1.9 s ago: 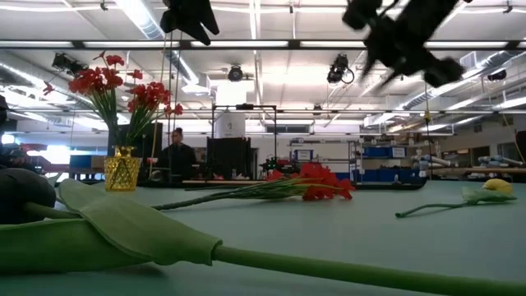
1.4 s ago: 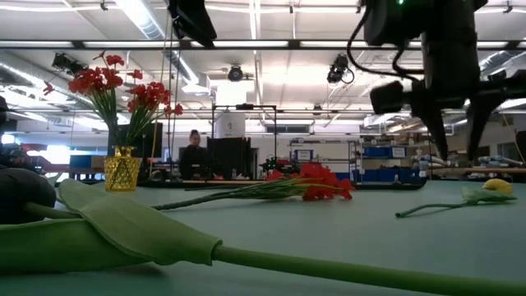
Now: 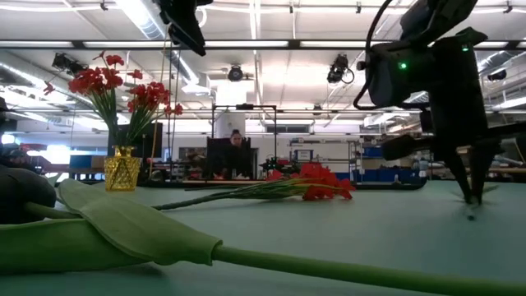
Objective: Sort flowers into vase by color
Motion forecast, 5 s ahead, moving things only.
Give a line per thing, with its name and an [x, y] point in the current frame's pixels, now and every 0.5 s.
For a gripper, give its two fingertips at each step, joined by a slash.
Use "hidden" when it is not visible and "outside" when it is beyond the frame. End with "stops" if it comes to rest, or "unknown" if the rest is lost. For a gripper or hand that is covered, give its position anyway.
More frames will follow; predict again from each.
yellow tulip: [474, 197] [381, 141] [355, 93] [329, 45] [309, 7] hidden [209, 8] [185, 10] [163, 15] [152, 17] [141, 16]
robot's left gripper: [203, 56]/[202, 46] [212, 50]/[216, 40] [241, 17]/[245, 2] outside outside outside outside outside outside outside outside
robot's right gripper: [468, 204]/[471, 204] [376, 140]/[377, 140] [305, 38]/[306, 39] outside outside outside outside outside outside outside outside

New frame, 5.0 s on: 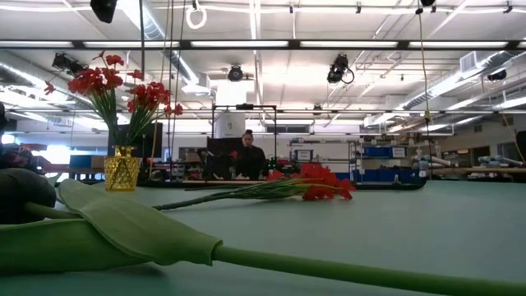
yellow tulip: [141, 16] [141, 16] [145, 31] [148, 47] [145, 59] [136, 75] [127, 94] [116, 99] [112, 100] stops
robot's left gripper: outside outside [150, 7]/[150, 6] [148, 65]/[148, 65] [145, 72]/[145, 72] [139, 85]/[139, 85] [123, 109]/[127, 108] [121, 98]/[135, 93] [107, 72]/[120, 65] [117, 50]/[128, 45] [167, 16]/[173, 6]

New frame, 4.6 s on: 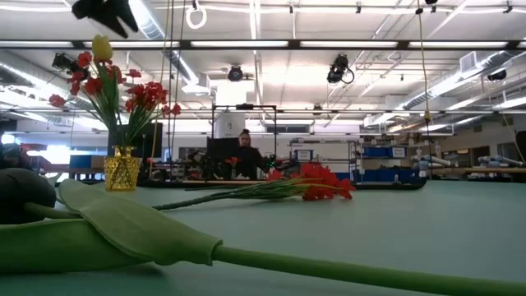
robot's left gripper: [127, 38]/[137, 33] [184, 24]/[190, 13] [204, 45]/[214, 32] [156, 31]/[171, 16] [112, 19]/[137, 8] [97, 44]/[133, 39] [78, 69]/[120, 71] [83, 90]/[121, 90] [132, 102]/[149, 105] [59, 87]/[88, 87] [38, 164]/[80, 160]
robot's right gripper: outside outside outside outside outside outside [417, 0]/[417, 9] [417, 1]/[417, 9] outside/[419, 7] [426, 9]/[427, 18] [423, 13]/[424, 22]

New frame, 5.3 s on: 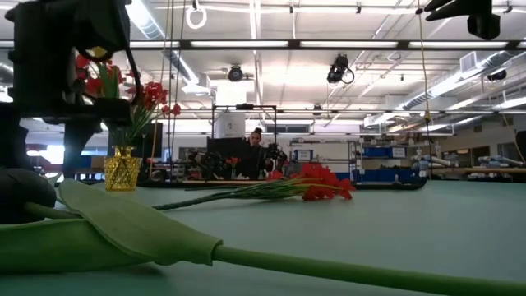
yellow tulip: [45, 186] [45, 186] [86, 164] [218, 39] [237, 27] [256, 16] [261, 12] [262, 12] [265, 13] [235, 28] [199, 43]
robot's left gripper: [22, 183]/[67, 181] [32, 206]/[57, 204] [102, 166]/[104, 165] [232, 34]/[233, 33] outside outside outside outside outside outside [197, 52]/[197, 52]
robot's right gripper: [424, 12]/[425, 21] [425, 11]/[426, 20] [400, 11]/[402, 19] outside outside outside outside outside outside outside outside

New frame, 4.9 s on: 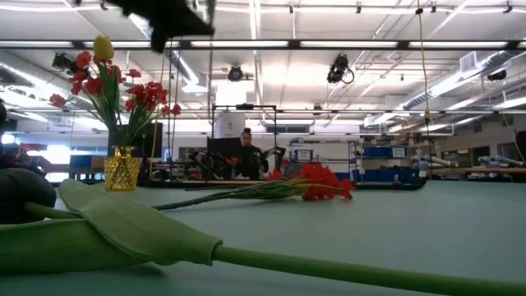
yellow tulip: [111, 100] [102, 103] [100, 104] [100, 105] [99, 94] [81, 54] [55, 102] [48, 168] [46, 184] stops
yellow tulip: [211, 39] [150, 59] [140, 79] [142, 93] [146, 101] stops
robot's left gripper: [213, 33]/[213, 33] [152, 63]/[152, 63] [141, 81]/[142, 81] [136, 92]/[141, 92] [126, 89]/[145, 89] [125, 51]/[142, 46] [163, 52]/[174, 35] outside [104, 16]/[119, 8] [71, 38]/[88, 40] [47, 89]/[67, 90]
robot's right gripper: outside outside outside outside outside outside outside/[339, 4] outside/[343, 16] outside/[343, 17] [336, 1]/[343, 19] [363, 17]/[369, 32]

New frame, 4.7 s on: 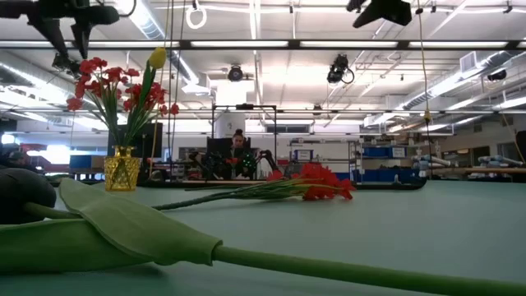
robot's left gripper: [68, 59]/[85, 60] [24, 112]/[46, 115] [30, 121]/[48, 124] [29, 128]/[43, 132] [33, 134]/[46, 139] [28, 133]/[42, 142] [31, 117]/[42, 121] [34, 119]/[36, 119] [18, 122]/[2, 117] [38, 140]/[16, 134] [63, 156]/[43, 148]
robot's right gripper: [347, 10]/[353, 27] [367, 13]/[372, 28] [369, 14]/[374, 28] [374, 17]/[379, 31] [379, 22]/[384, 35] [379, 24]/[385, 37] [380, 28]/[386, 40] [384, 35]/[391, 44] [383, 30]/[392, 40] [387, 10]/[398, 25] outside/[411, 11]

